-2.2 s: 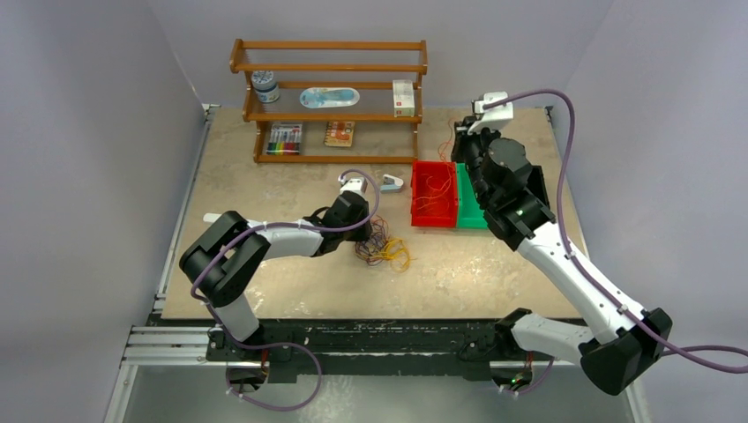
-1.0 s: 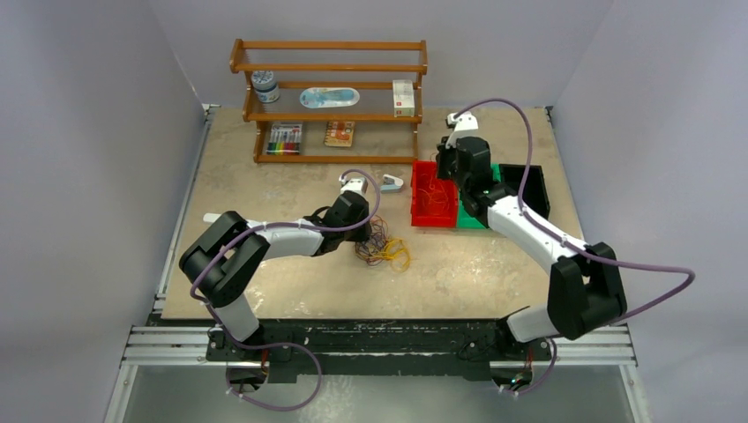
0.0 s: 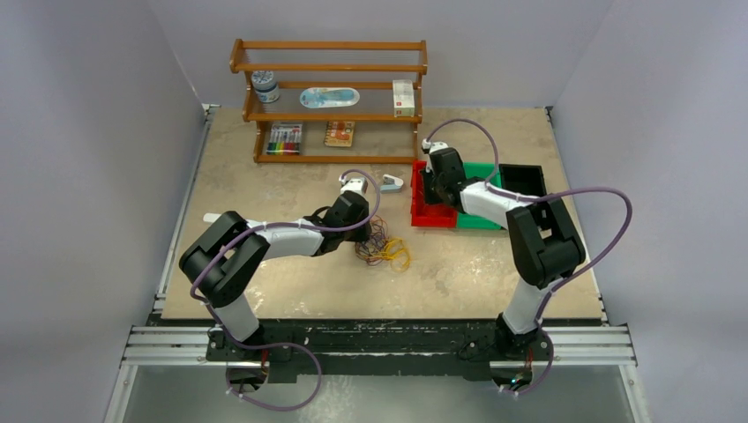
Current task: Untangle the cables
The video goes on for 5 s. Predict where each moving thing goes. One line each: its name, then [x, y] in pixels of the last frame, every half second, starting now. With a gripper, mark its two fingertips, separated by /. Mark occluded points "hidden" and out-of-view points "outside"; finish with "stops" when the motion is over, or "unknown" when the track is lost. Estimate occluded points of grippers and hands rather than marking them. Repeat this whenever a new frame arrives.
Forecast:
orange cable: [374, 240] [374, 240] [374, 240] [374, 240] [374, 240] [374, 240] [374, 240] [375, 238] [379, 226] [387, 206] [403, 182]
robot's right gripper: [426, 195]/[426, 195] [427, 177]/[433, 176] [437, 164]/[454, 162] [416, 175]/[431, 169] [385, 205]/[395, 200] [376, 218]/[384, 214] [375, 224]/[382, 221] [377, 222]/[377, 222] [386, 171]/[386, 171] [406, 137]/[406, 137] [440, 91]/[440, 91]

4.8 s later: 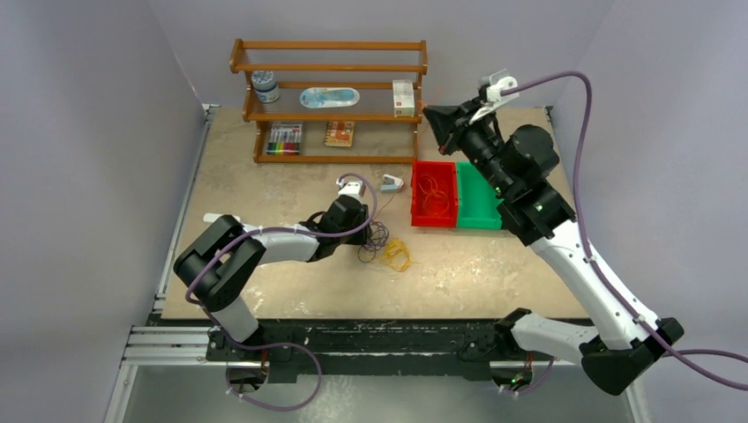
orange cable: [394, 192] [422, 161] [447, 136] [445, 157] [436, 173] [436, 180] [434, 185] [433, 187] stops
robot's left gripper: [363, 231]/[371, 232] [363, 231]/[370, 232] [360, 232]/[367, 233] [357, 230]/[360, 230] [353, 230]/[354, 230] stops
robot's right gripper: [427, 105]/[427, 105] [474, 70]/[474, 70] [481, 71]/[481, 71] [456, 97]/[456, 97] [451, 110]/[451, 110] [452, 130]/[452, 130] [436, 146]/[436, 146] [432, 163]/[432, 163] [429, 181]/[429, 181] [428, 188]/[429, 188] [433, 161]/[446, 159]

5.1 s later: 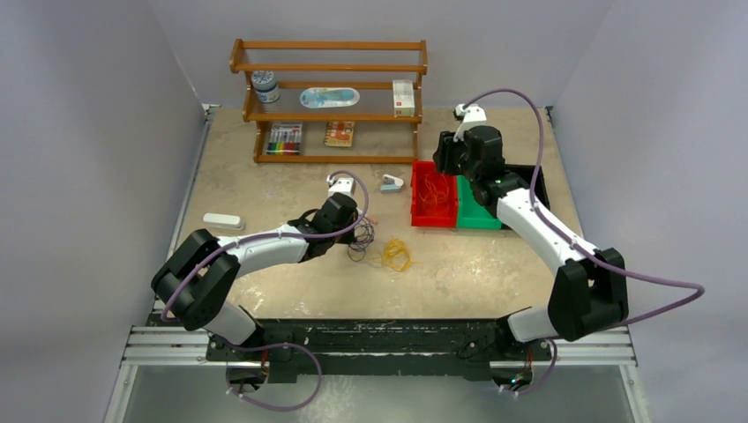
dark purple cable: [360, 237] [360, 237] [355, 231] [353, 229] [347, 226] [338, 225] [326, 225] stops
long yellow cable: [396, 254] [396, 254] [395, 255] [393, 255] [392, 255] [392, 246] [380, 238] [372, 235] stops
thin yellow cable: [395, 255] [395, 255] [394, 256] [392, 256] [389, 256] [387, 247] [377, 240] [369, 237] stops
robot's left gripper: [350, 229]/[353, 229] [350, 229]/[353, 229] [344, 223]/[346, 223] [341, 222]/[345, 222] [334, 220]/[338, 219] [330, 221]/[333, 220] [308, 222]/[311, 221] [304, 224]/[307, 223] [309, 223]/[313, 222] stops
robot's right gripper: [435, 155]/[449, 153] [416, 174]/[428, 169] [387, 218]/[398, 212] [384, 226]/[396, 220] [385, 243]/[399, 237] [393, 238]/[393, 238] [406, 213]/[406, 213] [393, 197]/[400, 194] [383, 231]/[395, 225] [383, 244]/[391, 240] [389, 235]/[389, 235]

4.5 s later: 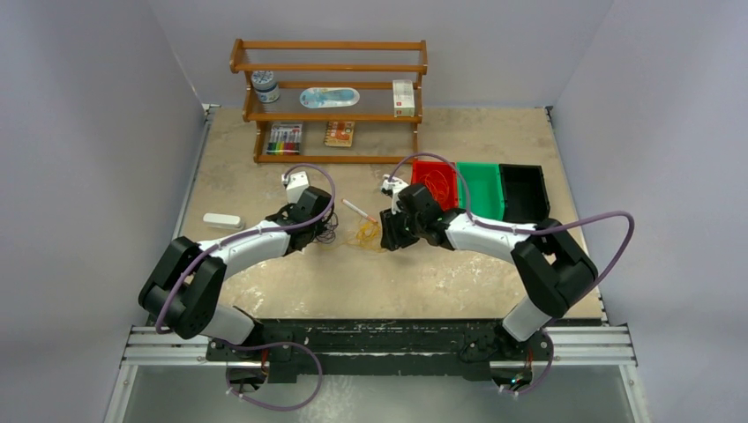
long yellow cable: [370, 235] [373, 232] [380, 213] [399, 172] [408, 162] [410, 164] [392, 172] [381, 172] [381, 172] [375, 172] [376, 164]
thin yellow cable: [368, 237] [370, 233] [376, 216] [392, 179] [399, 173] [409, 173] [391, 180] [378, 181] [377, 180] [372, 180] [365, 173]
robot's left gripper: [310, 224]/[313, 222] [310, 223]/[314, 222] [310, 224]/[314, 223] [309, 229]/[312, 228] [301, 221]/[317, 216] [301, 196]/[320, 192] [339, 176]/[356, 182] [336, 184]/[354, 195] [351, 184]/[366, 199] [366, 187]/[367, 188] [334, 174]/[336, 175]
robot's right gripper: [382, 244]/[392, 240] [388, 237]/[388, 237] [402, 194]/[402, 194] [433, 136]/[433, 136] [436, 126]/[436, 126] [421, 132]/[421, 132] [400, 139]/[400, 139] [397, 139]/[397, 139] [392, 141]/[392, 141] [390, 143]/[390, 143] [428, 137]/[428, 137]

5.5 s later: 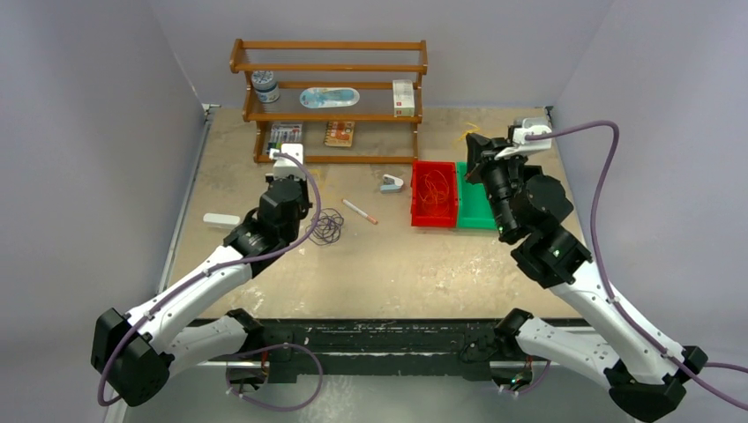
long yellow cable: [427, 151] [449, 159] [441, 170] [432, 167] [421, 169] [399, 180] [389, 188] [388, 189] [384, 196] [379, 204] [372, 207]
thin yellow cable: [323, 185] [333, 205] [359, 221] [366, 243] [370, 255] [368, 248] stops
robot's left gripper: [297, 177]/[298, 177] [305, 180]/[306, 180] [353, 199]/[354, 200] [370, 225]/[376, 231] [357, 204]/[374, 222] [357, 193]/[371, 212] [360, 187]/[374, 206] [369, 190]/[372, 192] [365, 185]/[366, 186] stops
robot's right gripper: [470, 132]/[470, 132] [480, 137]/[480, 137] [468, 139]/[468, 139] [465, 139]/[465, 139] [441, 143]/[441, 143] [412, 160]/[412, 160] [402, 166]/[402, 166] [398, 169]/[398, 169] [400, 176]/[407, 167] [396, 179]/[411, 162] [372, 195]/[388, 179]

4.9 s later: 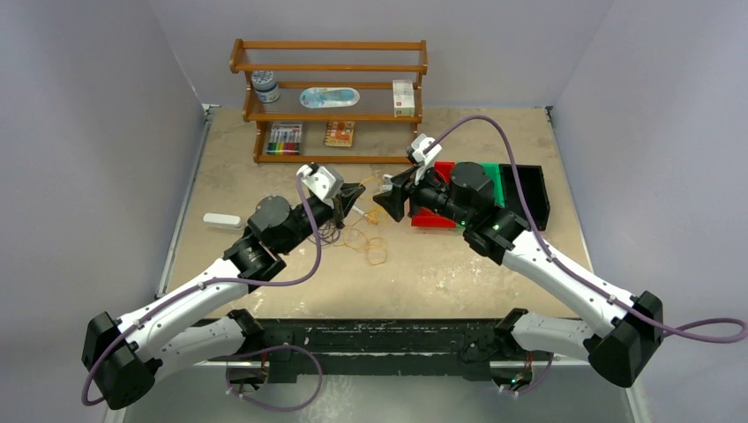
long yellow cable: [373, 207] [368, 210] [366, 177] [368, 172] [369, 173] [370, 174] [370, 176] [357, 161] [349, 161] [403, 172] [454, 178]
robot's left gripper: [363, 185]/[365, 186] [368, 165]/[370, 167] [352, 131]/[354, 132] [354, 128]/[356, 129] [356, 129]/[358, 130] [359, 131]/[361, 132] [356, 131]/[358, 133] [281, 114]/[283, 114] [243, 122]/[245, 122] [320, 120]/[322, 121] [432, 145]/[433, 146]
robot's right gripper: [374, 196]/[390, 179] [381, 193]/[387, 189] [393, 221]/[395, 220] [393, 214]/[406, 208] [389, 202]/[407, 198] [376, 212]/[389, 210] [386, 208]/[386, 208] [435, 188]/[435, 188] [439, 183]/[439, 183] [452, 169]/[452, 169] [486, 153]/[486, 153]

